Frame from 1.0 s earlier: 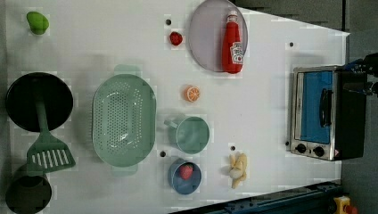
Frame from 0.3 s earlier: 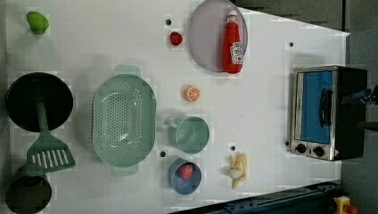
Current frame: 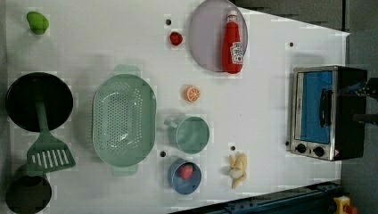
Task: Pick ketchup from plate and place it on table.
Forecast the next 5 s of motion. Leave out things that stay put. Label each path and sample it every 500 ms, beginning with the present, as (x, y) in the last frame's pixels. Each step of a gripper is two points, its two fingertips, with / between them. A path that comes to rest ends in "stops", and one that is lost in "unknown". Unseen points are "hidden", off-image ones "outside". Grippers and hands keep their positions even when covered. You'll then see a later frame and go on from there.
red ketchup bottle: (232, 46) (232, 46) (232, 46) (232, 46) (233, 45) (234, 44) (236, 43) (237, 40) (262, 44) (321, 53) (308, 78)
black robot gripper: (337, 94)/(353, 118) (299, 82)/(317, 100) (271, 75)/(291, 87) (256, 65)/(275, 72) (243, 58)/(261, 63) (227, 55)/(243, 57) (219, 52)/(234, 53) (222, 50)/(236, 51) (247, 53)/(261, 55) (301, 60)/(319, 66) (290, 83)/(306, 90)

